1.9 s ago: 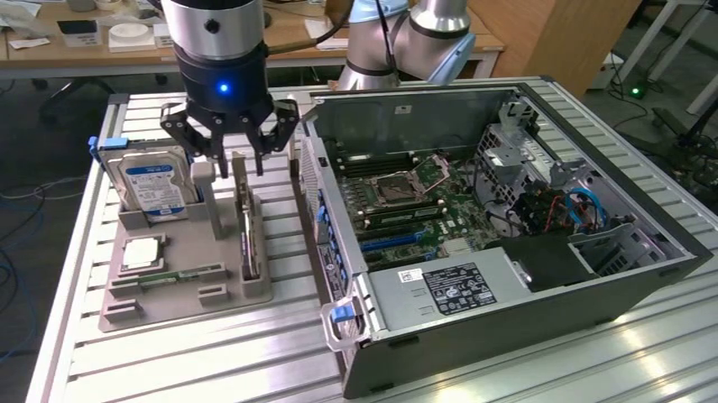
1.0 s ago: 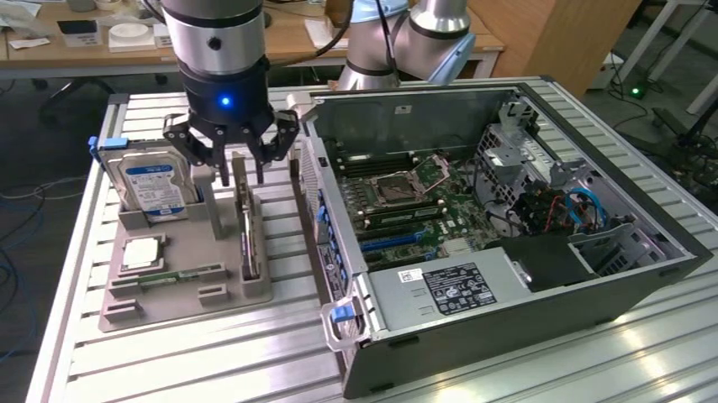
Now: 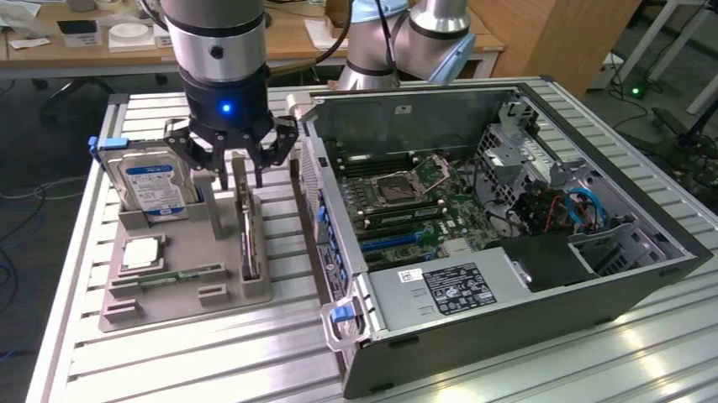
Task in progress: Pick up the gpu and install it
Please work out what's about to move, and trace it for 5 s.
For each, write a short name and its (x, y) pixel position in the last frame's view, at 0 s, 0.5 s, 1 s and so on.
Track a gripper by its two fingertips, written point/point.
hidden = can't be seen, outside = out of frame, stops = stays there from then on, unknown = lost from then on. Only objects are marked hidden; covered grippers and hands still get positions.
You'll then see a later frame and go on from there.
gripper: (258, 183)/(227, 185) (257, 184)/(226, 187) (257, 191)/(227, 194) (259, 198)/(227, 202) (262, 203)/(226, 207) (262, 207)/(227, 212) (263, 211)/(228, 216) (264, 215)/(228, 219) (264, 219)/(229, 224) stops

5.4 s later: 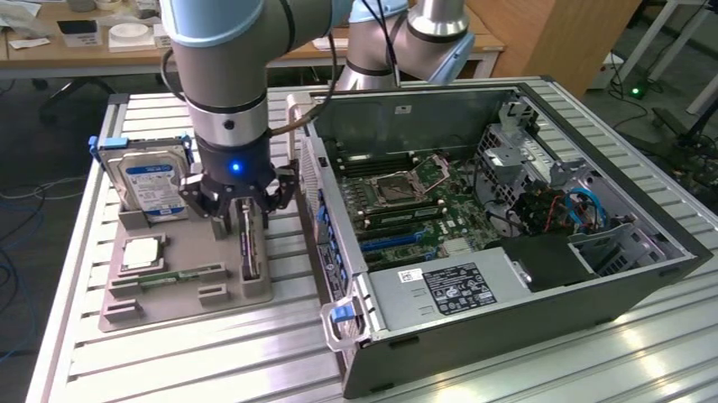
gripper: (264, 225)/(231, 229) (265, 229)/(231, 232) (265, 231)/(232, 234) (265, 235)/(233, 238) (265, 237)/(233, 241) (265, 237)/(233, 241) (263, 239)/(231, 242) (263, 239)/(231, 243) (259, 240)/(237, 243) stops

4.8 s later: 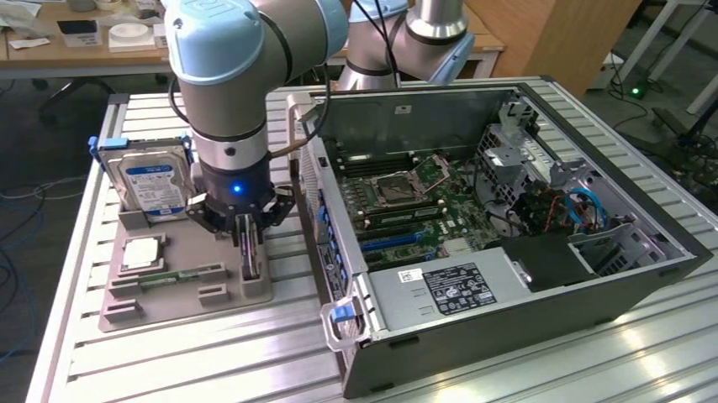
graphics card: (247, 224) (247, 224) (247, 224) (247, 224) (247, 223) (247, 222) (247, 221) (246, 217) (243, 207) (241, 197) (239, 185)
gripper: (260, 240)/(238, 242) (259, 239)/(238, 242) (258, 240)/(239, 242) (256, 240)/(242, 241) (256, 240)/(243, 241) (256, 240)/(243, 241) (256, 239)/(243, 241) (255, 232)/(241, 234) (253, 222)/(239, 224) (251, 211)/(237, 213) (250, 200)/(235, 201)

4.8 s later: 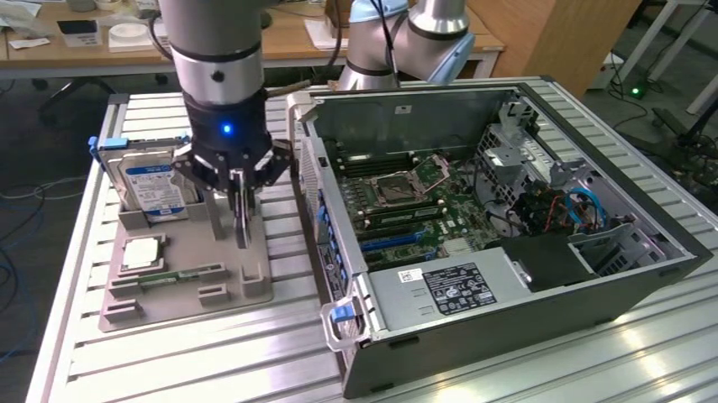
graphics card: (240, 190) (238, 177) (236, 163) (233, 150) (231, 139) (230, 132) (228, 122) (232, 121) (241, 120) (257, 119) (271, 117)
gripper: (250, 205)/(236, 206) (248, 193)/(233, 194) (246, 179)/(231, 180) (244, 161)/(227, 162) (242, 152)/(224, 153) (241, 146)/(223, 147) (239, 135)/(221, 137) (239, 135)/(221, 136) (250, 134)/(232, 135) (265, 133)/(248, 134) (278, 131)/(262, 133)

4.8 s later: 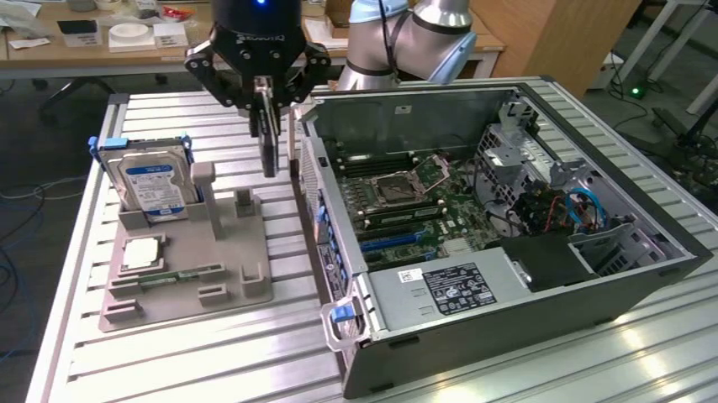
graphics card: (266, 118) (278, 117) (290, 116) (302, 116) (313, 116) (324, 116) (339, 116) (352, 115) (362, 115) (376, 115) (387, 115)
gripper: (273, 132)/(256, 133) (284, 131)/(267, 132) (293, 131)/(277, 132) (304, 130)/(288, 131) (314, 130)/(298, 131) (324, 130)/(308, 131) (338, 129)/(323, 130) (351, 128)/(336, 129) (360, 128)/(346, 129) (373, 128)/(359, 129) (384, 127)/(370, 128)

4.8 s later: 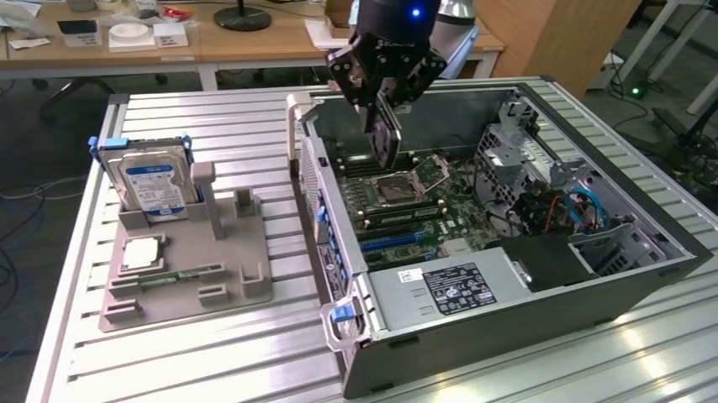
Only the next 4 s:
graphics card: (384, 115) (393, 115) (403, 115) (412, 115) (421, 114) (431, 114) (441, 114) (449, 115) (455, 115)
gripper: (380, 128)/(366, 129) (390, 127)/(376, 128) (400, 126)/(386, 127) (408, 126)/(394, 127) (415, 126)/(402, 127) (423, 125)/(410, 126) (433, 125)/(421, 126) (444, 124)/(431, 125) (449, 124)/(437, 125)

